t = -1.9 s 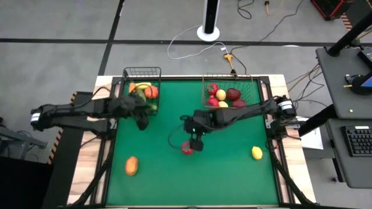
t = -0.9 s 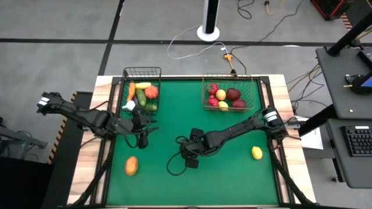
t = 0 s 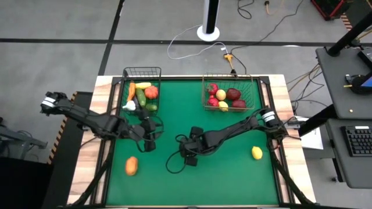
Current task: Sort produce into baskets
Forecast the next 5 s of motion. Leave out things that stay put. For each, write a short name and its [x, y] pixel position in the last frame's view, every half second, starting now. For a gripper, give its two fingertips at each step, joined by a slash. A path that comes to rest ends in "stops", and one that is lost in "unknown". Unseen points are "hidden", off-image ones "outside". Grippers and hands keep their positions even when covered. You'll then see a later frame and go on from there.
red pomegranate: hidden hidden hidden hidden [202, 104] [226, 95] [228, 98] stops
robot's left gripper: [163, 126]/[163, 131] [163, 134]/[164, 138] [166, 137]/[166, 142] [164, 136]/[164, 141] [161, 135]/[162, 140] stops
robot's right gripper: [186, 152]/[188, 141] [192, 143]/[195, 131] [196, 117]/[203, 108] [197, 113]/[204, 103] [202, 101]/[210, 92] [220, 92]/[230, 87] [221, 93]/[233, 87] [214, 112]/[226, 104] [230, 142]/[242, 133] [246, 154]/[259, 146] [249, 158]/[261, 151]

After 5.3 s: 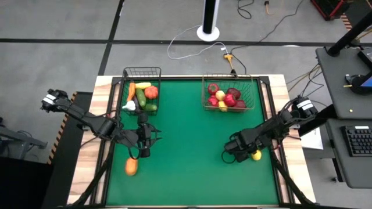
yellow lemon: [256, 154] [250, 154] hidden [207, 127] [207, 125] [206, 121] hidden hidden hidden hidden hidden
robot's left gripper: [161, 132]/[162, 137] [162, 132]/[162, 137] [162, 132]/[162, 137] [162, 132]/[163, 138] [164, 134]/[164, 139] [164, 135]/[165, 140] [164, 135]/[165, 140] [164, 135]/[165, 140] [164, 136]/[165, 141] [147, 152]/[148, 156] [129, 163]/[131, 166]
robot's right gripper: [248, 158]/[259, 152] [249, 156]/[255, 152] [218, 142]/[224, 138] [203, 130]/[208, 125] [203, 129]/[208, 124] [201, 119]/[206, 115] [219, 89]/[225, 87] [220, 87]/[227, 85] [218, 88]/[227, 85] [214, 87]/[225, 83] [206, 87]/[217, 82]

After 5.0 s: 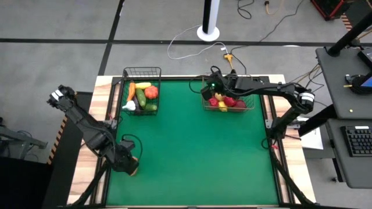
orange-brown potato: [131, 166] [131, 166] [131, 166] [131, 166] hidden hidden [135, 162] [137, 158] [139, 132] [137, 88] [142, 88]
robot's left gripper: [129, 163]/[131, 166] [127, 159]/[130, 160] [122, 165]/[125, 167] [120, 164]/[130, 170] [124, 165]/[134, 171] [126, 164]/[136, 169] [128, 161]/[138, 166] [130, 161]/[137, 166] [138, 133]/[145, 139] [131, 87]/[139, 92] [134, 84]/[141, 90]
robot's right gripper: [206, 87]/[217, 82] [204, 86]/[215, 80] [204, 88]/[214, 81] [202, 90]/[212, 83] [201, 92]/[211, 85] [201, 92]/[211, 85] [201, 92]/[211, 85] [201, 92]/[211, 85] [200, 94]/[209, 86] [199, 96]/[208, 88] [199, 96]/[208, 89]

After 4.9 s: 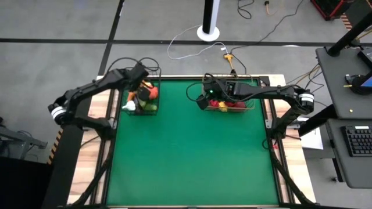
robot's left gripper: [134, 84]/[142, 90] [137, 82]/[144, 88] [139, 81]/[146, 87] [138, 79]/[146, 86] [138, 80]/[149, 89] [150, 107]/[155, 121] [146, 108]/[149, 123] [145, 107]/[148, 122] [140, 108]/[142, 122] [144, 111]/[146, 125] [148, 116]/[148, 130]
robot's right gripper: [199, 96]/[208, 89] [198, 98]/[206, 90] [192, 106]/[199, 96] [192, 108]/[199, 98] [193, 111]/[200, 101] [190, 124]/[194, 111] [201, 118]/[204, 105] [213, 117]/[217, 104] [222, 118]/[224, 105] [230, 117]/[232, 105] [232, 117]/[235, 104]

